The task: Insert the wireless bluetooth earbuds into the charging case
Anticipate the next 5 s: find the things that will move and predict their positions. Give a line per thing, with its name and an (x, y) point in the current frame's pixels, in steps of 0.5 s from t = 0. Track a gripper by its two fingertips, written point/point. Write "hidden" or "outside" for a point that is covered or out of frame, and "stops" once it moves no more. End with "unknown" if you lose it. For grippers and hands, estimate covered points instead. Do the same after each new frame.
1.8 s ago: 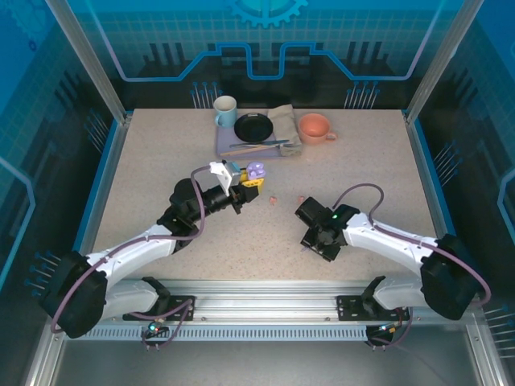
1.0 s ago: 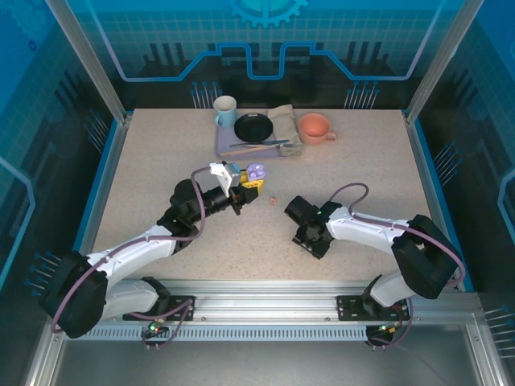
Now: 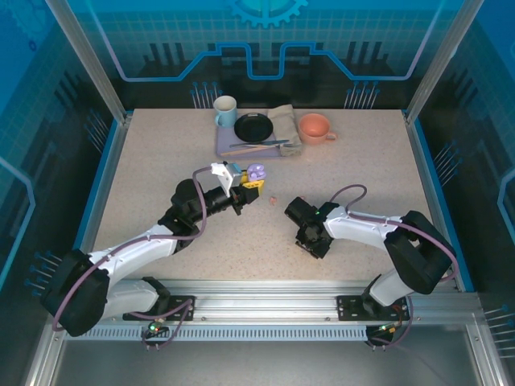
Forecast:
purple charging case: (256, 172) (256, 172) (256, 172) (264, 171) (271, 170) (274, 169) (277, 167) (279, 166) (278, 166) hidden (279, 164)
robot's left gripper: (259, 176)/(263, 181) (259, 176)/(263, 181) (259, 176)/(263, 181) (262, 179)/(265, 183) (276, 175)/(279, 179) (283, 172)/(286, 177) (284, 171)/(287, 176) (284, 171)/(287, 176) (284, 171)/(287, 175) (284, 169)/(287, 173) (283, 167)/(286, 171)
robot's right gripper: (306, 246)/(313, 251) (308, 247)/(312, 250) (312, 238)/(315, 240) (314, 195)/(317, 196) (309, 162)/(313, 163) (296, 161)/(299, 162) (289, 162)/(292, 163) (286, 165)/(288, 166) (283, 164)/(290, 165) (278, 160)/(287, 161) (290, 158)/(301, 161)

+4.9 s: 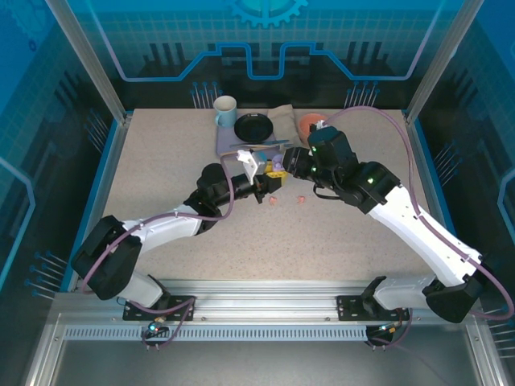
purple charging case: (279, 163) (280, 165) (281, 166) (282, 168) hidden hidden hidden (207, 199) stops
robot's left gripper: (283, 167)/(286, 172) (283, 168)/(286, 173) (284, 170)/(286, 175) (283, 170)/(286, 175) (246, 174)/(250, 174) (214, 195)/(218, 193) (207, 208)/(217, 199) (188, 205)/(206, 187) (178, 196)/(197, 176) stops
robot's right gripper: (288, 157)/(298, 159) (288, 145)/(306, 150) (266, 148)/(278, 152) (279, 156)/(289, 159) (295, 174)/(308, 180) (280, 188)/(294, 192) (262, 185)/(278, 189) (238, 184)/(261, 189) (228, 187)/(250, 191) stops

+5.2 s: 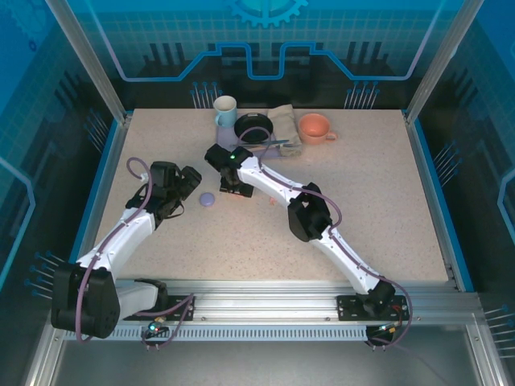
pink charging case: (236, 191) (235, 187) (235, 187) (234, 191) hidden (253, 196) (252, 197) (251, 198) (249, 190) (249, 178) (250, 178)
robot's left gripper: (175, 197)/(193, 177) (182, 197)/(200, 178) (188, 197)/(205, 180) (180, 195)/(197, 176) (180, 195)/(196, 176) (181, 196)/(198, 177) (182, 193)/(199, 174) (184, 192)/(201, 173) (207, 205)/(224, 191) (230, 194)/(244, 187) (243, 185)/(253, 181)
robot's right gripper: (231, 190)/(245, 193) (236, 181)/(246, 183) (229, 167)/(248, 171) (228, 186)/(247, 188) (233, 191)/(251, 192) (233, 188)/(254, 186) (243, 195)/(261, 188) (244, 196)/(254, 193) (241, 183)/(252, 182) (243, 169)/(254, 171) (245, 171)/(255, 173)

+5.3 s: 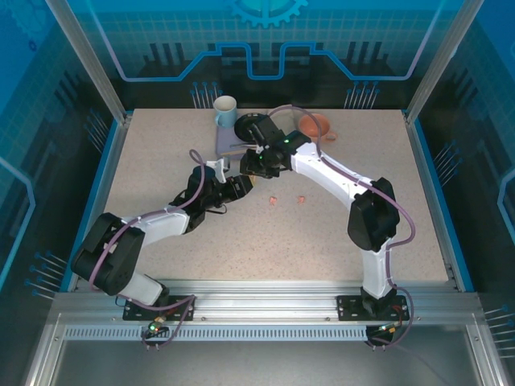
pink charging case: (250, 179) (259, 168) (285, 167) (289, 168) (291, 168) (290, 165) (287, 158) (283, 150) (277, 155) (277, 158) (276, 154)
robot's left gripper: (247, 183)/(252, 181) (254, 171)/(258, 172) (277, 175)/(281, 179) (278, 170)/(282, 174) (279, 171)/(283, 175) (276, 166)/(288, 177) (222, 147)/(249, 143) (238, 167)/(251, 149) (259, 174)/(260, 146) (252, 169)/(261, 154) (261, 164)/(267, 159)
robot's right gripper: (245, 171)/(255, 173) (280, 137)/(298, 150) (290, 151)/(303, 167) (287, 163)/(298, 177) (281, 167)/(286, 174) (282, 168)/(286, 172) (288, 161)/(292, 164) (284, 148)/(287, 149) (271, 161)/(275, 161) (279, 155)/(282, 157) (278, 151)/(279, 154)

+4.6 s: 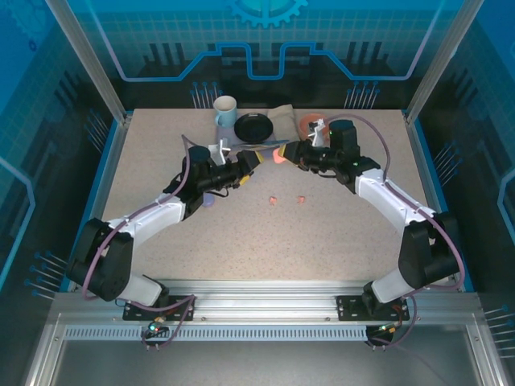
robot's left gripper: (252, 170)/(262, 159) (262, 162)/(267, 157) (267, 155)/(269, 150) (267, 153)/(268, 150) (267, 153)/(268, 151) (270, 156)/(271, 154) (269, 158)/(272, 153) (278, 159)/(280, 154) (281, 157)/(282, 154) (281, 157)/(283, 155) (275, 162)/(278, 163)
robot's right gripper: (281, 153)/(283, 155) (277, 150)/(279, 154) (272, 152)/(274, 156) (271, 149)/(273, 153) (272, 149)/(274, 153) (277, 144)/(280, 151) (281, 146)/(282, 149) (281, 144)/(282, 148) (281, 144)/(282, 148) (281, 143)/(283, 147) (306, 121)/(314, 135)

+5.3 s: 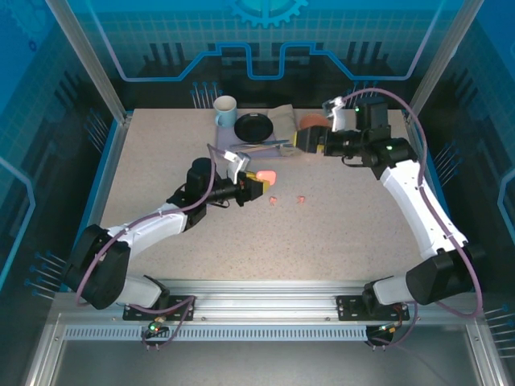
pink charging case: (266, 178) (266, 179) (267, 180) (267, 183) (250, 177) (241, 171) stops
robot's left gripper: (265, 180)/(268, 183) (267, 180)/(269, 185) (269, 183)/(271, 188) (272, 187)/(274, 192) (247, 179)/(251, 183) (240, 173)/(244, 177) (239, 173)/(243, 177) (238, 173)/(243, 177) (238, 173)/(243, 177) (238, 173)/(243, 177) (241, 176)/(245, 180)
robot's right gripper: (294, 139)/(308, 141) (272, 179)/(284, 170) (271, 181)/(283, 173) (278, 157)/(292, 154) (284, 186)/(300, 188) (268, 195)/(284, 196) (270, 199)/(283, 201) (271, 200)/(282, 202) (272, 200)/(280, 201) (273, 199)/(279, 200) (274, 189)/(280, 191)

